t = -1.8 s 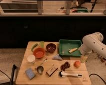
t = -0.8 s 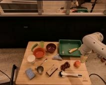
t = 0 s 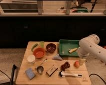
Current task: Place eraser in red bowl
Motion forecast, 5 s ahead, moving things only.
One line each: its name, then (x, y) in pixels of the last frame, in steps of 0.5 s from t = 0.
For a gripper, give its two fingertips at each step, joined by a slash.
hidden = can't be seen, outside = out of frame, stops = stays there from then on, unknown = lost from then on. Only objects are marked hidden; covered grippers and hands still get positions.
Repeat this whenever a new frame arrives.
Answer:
robot's right gripper: (81, 64)/(77, 52) (78, 65)/(74, 53) (75, 66)/(71, 54) (71, 67)/(66, 55) (67, 69)/(62, 57) (65, 71)/(60, 59) (62, 74)/(57, 61) (60, 75)/(56, 62) (59, 76)/(55, 63) (57, 77)/(54, 64) (56, 77)/(54, 64)

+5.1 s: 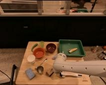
robot's right gripper: (56, 77)/(54, 65) (56, 78)/(54, 65) (56, 78)/(54, 65) (55, 77)/(51, 65) (55, 76)/(50, 64) (54, 75)/(49, 64) (54, 75)/(49, 65) (54, 76)/(49, 65) (54, 76)/(48, 66) (54, 76)/(49, 66) (54, 77)/(49, 67)

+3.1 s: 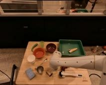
wooden block eraser: (52, 71) (52, 70) (51, 70) (51, 69) (51, 69) (51, 69) (51, 68) (51, 68) (50, 67) (50, 67) (50, 67)
robot's right gripper: (54, 75)/(49, 65) (54, 76)/(49, 65) (54, 76)/(48, 66) (54, 77)/(49, 66) (54, 77)/(49, 67) (53, 75)/(50, 70) (52, 72)/(52, 71) (52, 71)/(52, 70) (52, 69)/(51, 68) (51, 68)/(50, 66) (49, 66)/(49, 65)

